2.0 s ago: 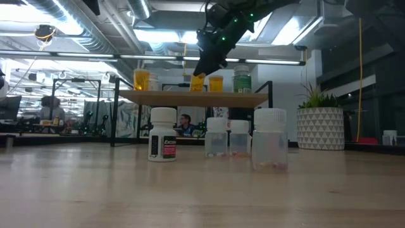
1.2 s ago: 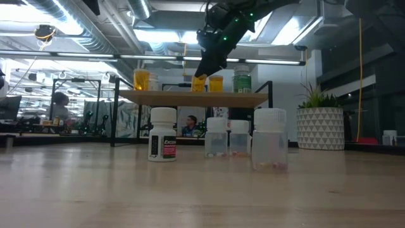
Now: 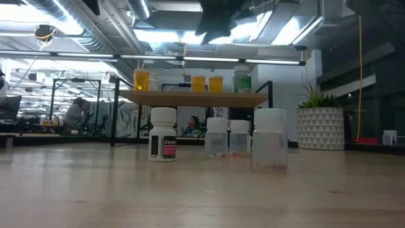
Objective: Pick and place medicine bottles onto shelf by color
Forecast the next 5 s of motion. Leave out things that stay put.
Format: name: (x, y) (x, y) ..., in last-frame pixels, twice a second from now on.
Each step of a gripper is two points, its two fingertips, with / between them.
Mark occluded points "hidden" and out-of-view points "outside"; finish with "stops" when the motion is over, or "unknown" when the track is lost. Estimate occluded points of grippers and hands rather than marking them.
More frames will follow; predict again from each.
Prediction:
robot's left gripper: (98, 14)/(95, 4) (98, 14)/(95, 4) (98, 14)/(95, 4) (96, 14)/(93, 4) (96, 14)/(93, 4) (99, 14)/(96, 4) (110, 1)/outside outside (151, 18)/(139, 3) (158, 34)/(146, 22) (141, 40)/(127, 32)
robot's right gripper: (195, 36)/(201, 44) (214, 21)/(216, 35) (238, 1)/(231, 21) outside outside/(289, 17) (302, 3)/(283, 36) (275, 0)/(257, 37) (271, 76)/(263, 90) (271, 118)/(268, 118) (264, 136)/(265, 134) (250, 122)/(253, 123)

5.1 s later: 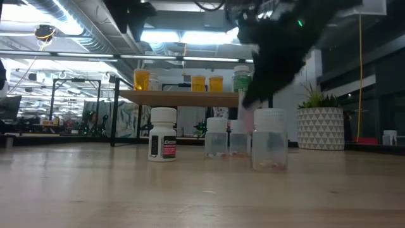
clear bottle with pink contents: (248, 114) (249, 71) (252, 82) (249, 84) (249, 84) hidden (249, 84) (249, 84) hidden hidden (249, 84)
clear bottle with white cap: (240, 138) (242, 138) (243, 138) (243, 138) (243, 138) (243, 138) (243, 138) (243, 138) (228, 116) (226, 100) (229, 87)
robot's left gripper: (138, 41)/(125, 34) (137, 44)/(127, 39) (138, 46)/(128, 41) (138, 46)/(128, 41) (137, 46)/(128, 41) (126, 45)/(115, 39) (126, 44)/(116, 38) (127, 44)/(117, 38) (127, 44)/(117, 38) (124, 40)/(115, 35) (125, 30)/(117, 25)
robot's right gripper: (243, 106)/(247, 108) (240, 53)/(245, 53) (244, 81)/(250, 81) (242, 83)/(252, 84) (235, 45)/(245, 53) (229, 63)/(232, 73) (239, 113)/(243, 117) (235, 127)/(241, 127) (226, 114)/(230, 116) (218, 55)/(223, 55) (223, 73)/(228, 75)

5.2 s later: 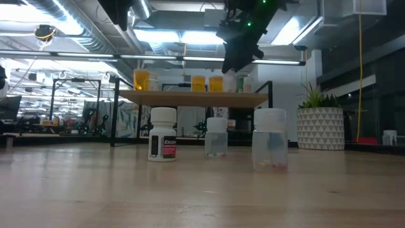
clear bottle with white cap: (216, 137) (216, 137) (216, 137) (216, 137) (216, 137) (213, 129) (203, 71) (206, 75) (209, 80) stops
robot's right gripper: (223, 74)/(230, 76) (208, 31)/(216, 43) (213, 20)/(211, 43) (216, 104)/(219, 110) (210, 130)/(213, 129) (214, 131)/(216, 130) (199, 61)/(203, 60) (204, 73)/(209, 75) (200, 73)/(211, 77) (208, 31)/(219, 42) (257, 11)/(250, 36)

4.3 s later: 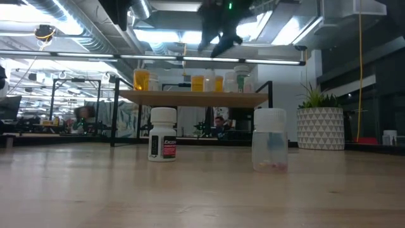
clear bottle with colorful pills: (270, 140) (270, 140) (270, 140) (270, 140) (268, 140) (249, 125) (259, 117) (342, 151) (370, 158) (372, 157) (375, 160)
robot's right gripper: (198, 52)/(210, 59) (240, 9)/(244, 30) (263, 63)/(250, 81) (271, 110)/(258, 121) (262, 121)/(255, 124) (247, 118)/(247, 120) (215, 67)/(218, 68) (220, 22)/(221, 23) (324, 27)/(322, 33) outside/(392, 115) (360, 140)/(341, 143)

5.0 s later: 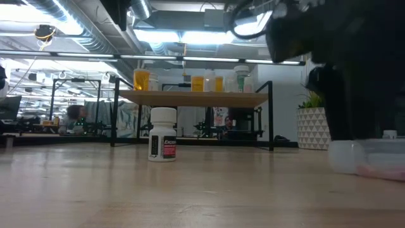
clear bottle with colorful pills: (375, 160) (378, 158) (380, 157) (365, 153) (311, 133) (233, 78) (189, 67) (174, 72) (177, 77) (179, 79) (181, 81)
robot's right gripper: (360, 140)/(341, 143) (365, 172)/(356, 168) (386, 171)/(381, 161) (374, 169)/(371, 161) (294, 145)/(299, 139) (239, 66)/(249, 64) (178, 48)/(186, 51) (166, 64)/(175, 66) (171, 70)/(179, 72) (174, 76)/(182, 78) (171, 75)/(186, 79)

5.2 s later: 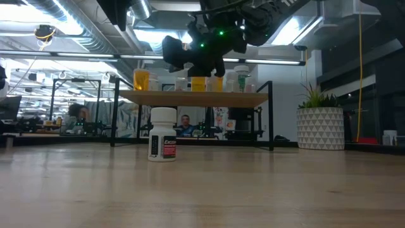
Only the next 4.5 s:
robot's left gripper: (124, 30)/(115, 25) (124, 30)/(115, 25) (119, 30)/(113, 25) (119, 31)/(113, 25) (103, 13)/outside (91, 14)/outside (114, 43)/(102, 24) (115, 46)/(101, 31) (111, 54)/(93, 41) (109, 58)/(91, 45)
robot's right gripper: (170, 71)/(185, 76) (165, 47)/(180, 52) (183, 17)/(197, 24) (228, 17)/(233, 35) (186, 49)/(195, 62) (168, 34)/(178, 52) (167, 38)/(174, 57) (141, 41)/(148, 57) (169, 83)/(176, 92) (154, 81)/(162, 89)

